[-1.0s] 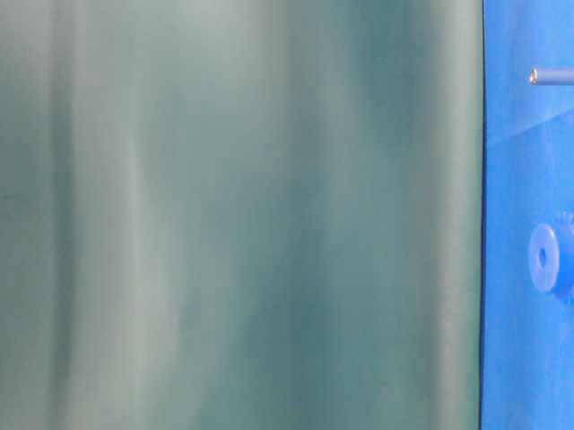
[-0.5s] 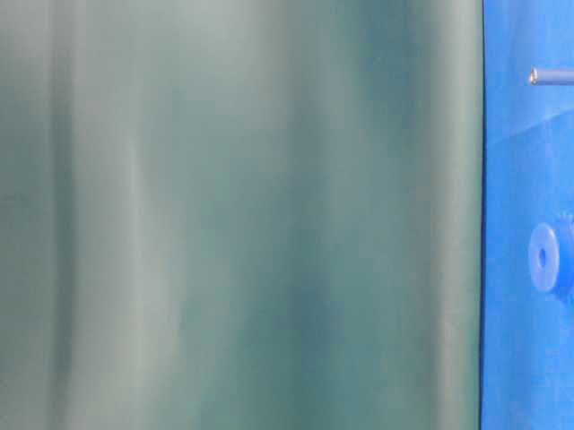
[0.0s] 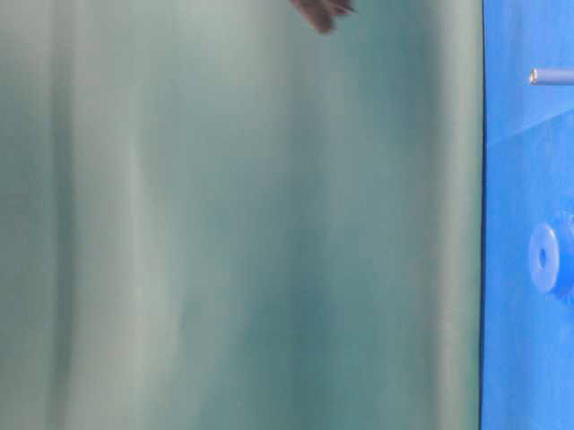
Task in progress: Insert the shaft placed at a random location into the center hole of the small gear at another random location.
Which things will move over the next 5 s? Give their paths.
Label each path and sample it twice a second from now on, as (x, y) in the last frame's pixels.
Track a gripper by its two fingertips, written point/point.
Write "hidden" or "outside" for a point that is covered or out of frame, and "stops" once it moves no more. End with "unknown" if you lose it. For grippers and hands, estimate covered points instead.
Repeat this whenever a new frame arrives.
light blue shaft: (563, 77) (563, 77) (563, 77) (563, 77) (546, 78) (494, 76) (479, 134) (470, 220) (476, 258) (511, 259) (530, 259)
black robot gripper: (346, 13)/(326, 30) (493, 67)/(461, 70) (548, 83)/(512, 80) (549, 84)/(533, 83) (527, 83)/(516, 83) (472, 82)/(464, 82) (458, 140)/(451, 139) (452, 228)/(445, 224) (457, 266)/(451, 261) (491, 268)/(485, 263) (509, 269)/(503, 264)

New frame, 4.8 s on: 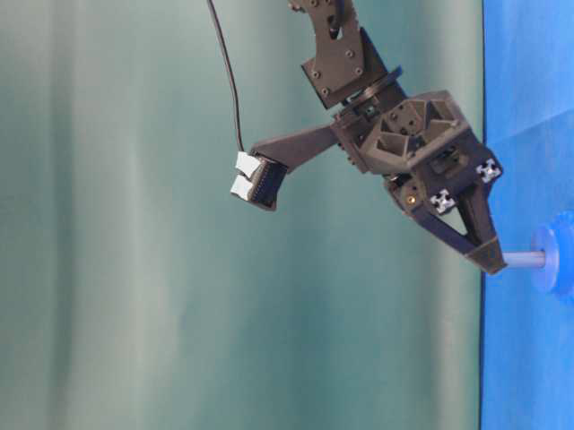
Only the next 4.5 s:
light blue shaft: (518, 260) (548, 259) (560, 258) (562, 260) stops
black robot gripper: (498, 270)/(491, 264) (527, 269)/(521, 264) (539, 269)/(533, 263) (543, 272)/(527, 261) (531, 273)/(502, 258) (487, 253)/(458, 239) (429, 220)/(409, 209) (383, 172)/(369, 165) (366, 112)/(355, 115) (366, 110)/(354, 114)

